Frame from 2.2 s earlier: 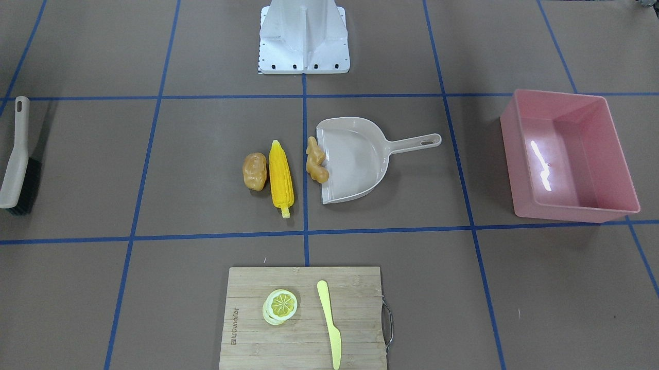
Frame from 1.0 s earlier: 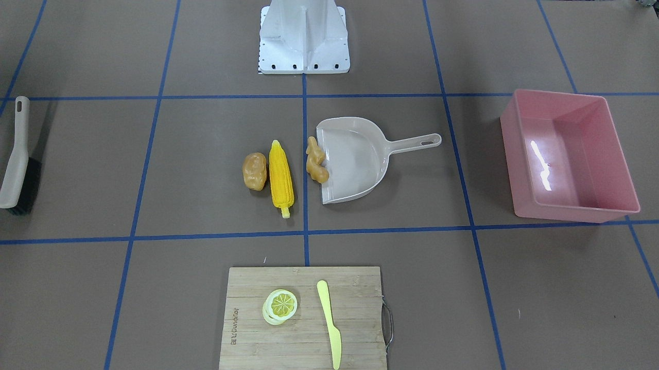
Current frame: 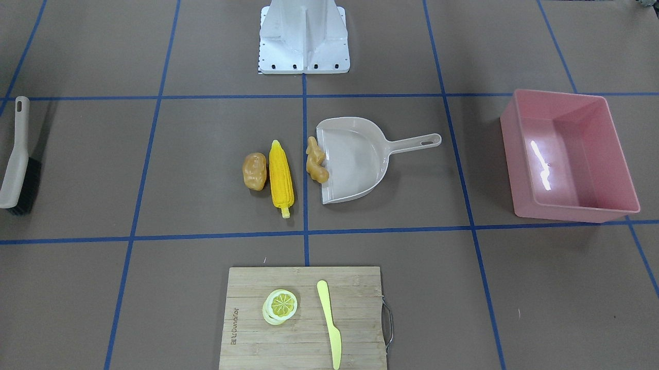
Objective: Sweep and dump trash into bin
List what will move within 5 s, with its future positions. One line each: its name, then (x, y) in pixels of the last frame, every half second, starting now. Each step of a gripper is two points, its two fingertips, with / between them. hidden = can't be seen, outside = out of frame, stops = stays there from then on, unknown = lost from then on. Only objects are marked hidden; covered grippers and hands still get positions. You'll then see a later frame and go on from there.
robot's left gripper: outside outside outside outside outside outside outside (620, 140)/(587, 111) (535, 141)/(519, 109) (492, 146)/(482, 114) (470, 146)/(461, 114)
robot's right gripper: outside outside outside outside (8, 107)/outside (26, 124)/outside (41, 125)/(3, 129) (44, 125)/(8, 128) (37, 126)/(24, 127) (31, 125)/(20, 126) (38, 134)/(26, 136)

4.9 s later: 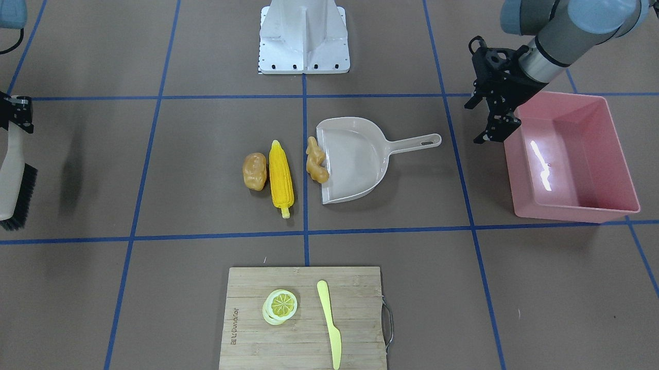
white brush with black bristles: (14, 175) (60, 179) (114, 175) (167, 171) (204, 165) (239, 158) (266, 150) (286, 142) (307, 134) (305, 129) (291, 126)
brown potato: (254, 171) (254, 171) (254, 171) (254, 171) (262, 168) (271, 165) (287, 160) (307, 153) (328, 146) (339, 143) (343, 142)
yellow corn cob: (280, 178) (280, 178) (280, 178) (280, 178) (286, 178) (292, 178) (302, 179) (313, 181) (325, 183) stops
tan ginger root: (316, 160) (316, 160) (316, 160) (316, 160) (316, 160) (316, 160) (325, 161) (341, 163) (357, 165) (364, 166) (366, 167)
robot's left gripper: (475, 146)/(466, 114) (450, 156)/(441, 123) (435, 165)/(427, 134) (422, 162)/(417, 132) (421, 162)/(416, 132) (412, 163)/(405, 133) (410, 162)/(404, 132) (412, 161)/(406, 131) (413, 161)/(407, 131) (419, 160)/(413, 132) (419, 160)/(413, 132)
robot's right gripper: (33, 130)/(21, 131) (82, 144)/(69, 146) (128, 136)/(115, 137) (173, 127)/(161, 127) (216, 137)/(206, 137) (243, 124)/(233, 124) (263, 114)/(253, 115) (280, 110)/(270, 111) (303, 107)/(293, 108) (324, 101)/(315, 103) (339, 88)/(329, 91)

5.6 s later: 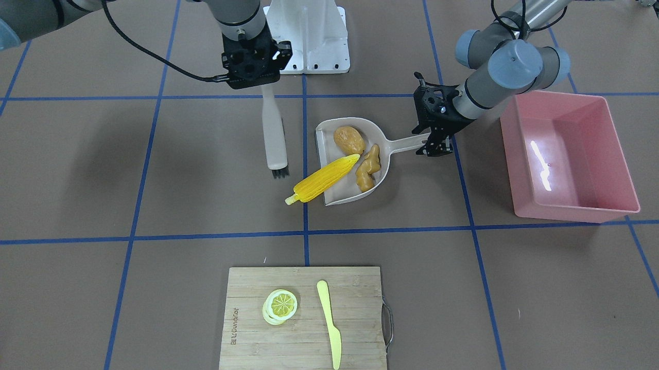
white brush with black bristles: (273, 121) (245, 168) (249, 186) (278, 181) (302, 170) (321, 158) (312, 153) (275, 158) (191, 181) (126, 183) (72, 174)
white dustpan: (361, 158) (361, 158) (361, 158) (361, 158) (362, 158) (362, 158) (362, 157) (360, 157) (356, 159) (383, 168) (430, 182)
brown potato: (349, 140) (349, 140) (349, 140) (349, 140) (350, 137) (351, 134) (348, 133) (344, 132) (339, 133) (361, 143) (401, 157)
yellow corn cob: (323, 179) (323, 179) (325, 178) (329, 176) (339, 170) (350, 164) (347, 164) (343, 164) (339, 166) (369, 176) (419, 192)
tan ginger root: (368, 168) (368, 168) (368, 168) (368, 168) (368, 168) (369, 168) (369, 167) (368, 167) (365, 168) (396, 177) (447, 190)
robot's left gripper: (416, 156)/(412, 137) (417, 157)/(413, 138) (420, 162)/(414, 131) (421, 162)/(414, 131) (422, 161)/(415, 131) (420, 158)/(415, 136) (418, 154)/(415, 143) (418, 154)/(416, 143) (415, 153)/(412, 141) (416, 153)/(411, 141) (478, 158)/(469, 146)
robot's right gripper: (274, 80)/(263, 82) (226, 125)/(215, 127) (227, 157)/(217, 159) (260, 146)/(251, 149) (290, 130)/(281, 133) (309, 121)/(300, 124) (316, 109)/(306, 112) (282, 113)/(270, 116) (210, 132)/(198, 133) (122, 141)/(109, 143) (82, 130)/(69, 131)

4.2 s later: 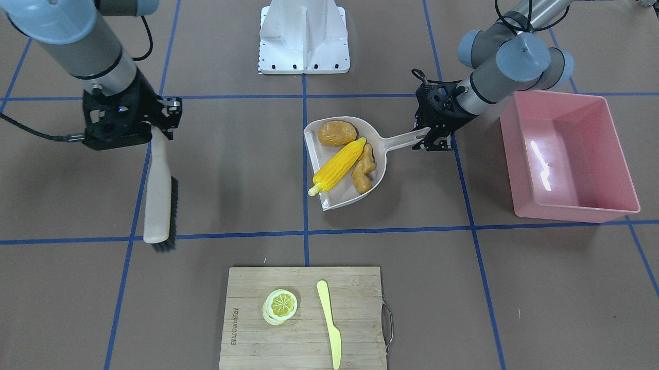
white brush with black bristles: (160, 189) (106, 180) (62, 173) (49, 176) (37, 179) (41, 178) stops
white dustpan: (354, 159) (401, 174) (455, 177) (530, 151) (606, 124) (612, 111) (612, 101) (614, 92) (607, 87) (548, 101) (490, 115)
brown potato: (337, 134) (376, 148) (424, 153) (495, 135) (566, 116) (572, 105) (549, 124) (530, 142) stops
yellow corn cob: (338, 166) (388, 182) (446, 186) (528, 161) (609, 136) (611, 123) (586, 144) (566, 175) (564, 199) stops
tan ginger root: (364, 169) (415, 182) (472, 183) (549, 153) (625, 124) (629, 110) (611, 148) (594, 183) (588, 188) stops
robot's left gripper: (413, 152)/(409, 140) (430, 155)/(424, 144) (520, 150)/(509, 139) (616, 99)/(602, 90) (639, 70)/(626, 64) (655, 51)/(642, 45) outside/(653, 32) outside outside outside (588, 103)/(579, 92)
robot's right gripper: (173, 137)/(160, 139) (101, 140)/(88, 142) (73, 123)/(61, 124) (53, 128)/(42, 128) (53, 138)/(42, 138) (61, 137)/(50, 136) (68, 137)/(58, 137) (72, 137)/(61, 137) (81, 138)/(46, 137) (47, 151)/(8, 148) outside

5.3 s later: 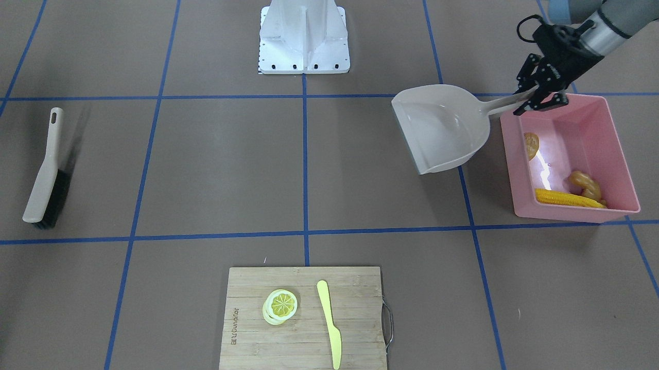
white dustpan: (450, 124) (411, 134) (371, 144) (359, 146) stops
robot's left gripper: (515, 116)/(509, 105) (435, 140)/(433, 129) (417, 148)/(415, 137) (416, 148)/(414, 137) (415, 148)/(413, 137) (415, 148)/(413, 137) (415, 150)/(413, 135) (419, 151)/(416, 119) (456, 150)/(446, 117) (557, 165)/(530, 134) outside/(648, 135)

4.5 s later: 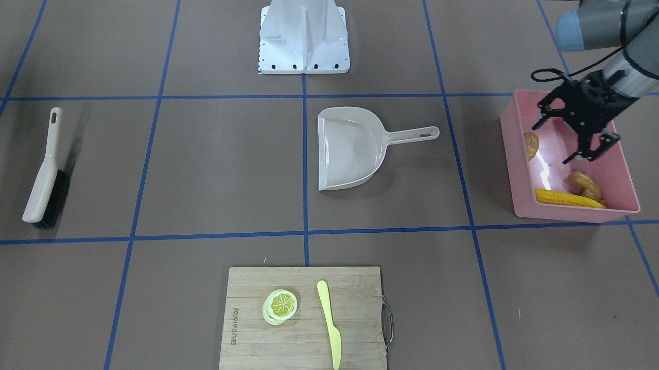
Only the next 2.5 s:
robot's left gripper: (550, 165)/(524, 133) outside/(643, 135) outside outside outside outside

